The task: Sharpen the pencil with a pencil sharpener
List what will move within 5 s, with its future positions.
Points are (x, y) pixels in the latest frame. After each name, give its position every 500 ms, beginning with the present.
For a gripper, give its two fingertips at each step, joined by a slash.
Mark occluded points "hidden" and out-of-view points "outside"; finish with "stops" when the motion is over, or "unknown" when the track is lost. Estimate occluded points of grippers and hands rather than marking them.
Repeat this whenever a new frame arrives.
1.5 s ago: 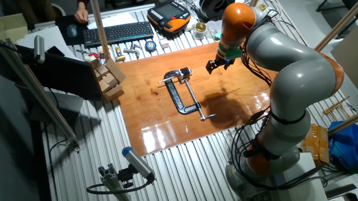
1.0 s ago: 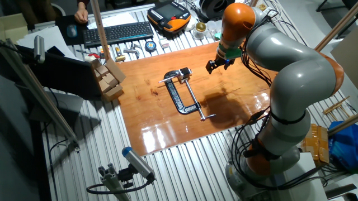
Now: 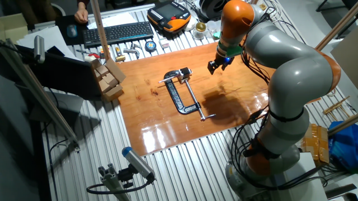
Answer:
gripper: (211, 73)/(222, 70) (213, 73)/(218, 71) (216, 73)/(216, 73) (216, 73)/(216, 73) (216, 73)/(216, 73) (215, 73)/(215, 73) (212, 73)/(212, 73) (211, 73)/(211, 73) (210, 72)/(210, 72) stops

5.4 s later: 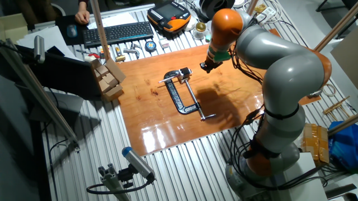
gripper: (207, 72)/(207, 72) (204, 73)/(204, 73) (202, 72)/(202, 72) (200, 69)/(200, 69) (200, 69)/(200, 69) (200, 69)/(200, 69) (200, 69)/(200, 69) (200, 69)/(200, 69) (199, 69)/(199, 69) stops

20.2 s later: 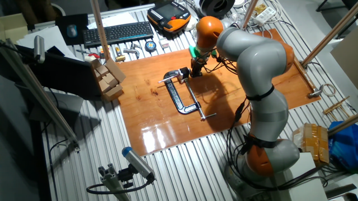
gripper: (192, 75)/(193, 77) (193, 77)/(193, 78) (193, 77)/(194, 78) (194, 76)/(194, 78) (194, 76)/(194, 77) (194, 75)/(194, 76) (193, 74)/(194, 75) (193, 72)/(193, 73) (192, 71)/(193, 73) (193, 70)/(193, 71) (192, 68)/(193, 70)

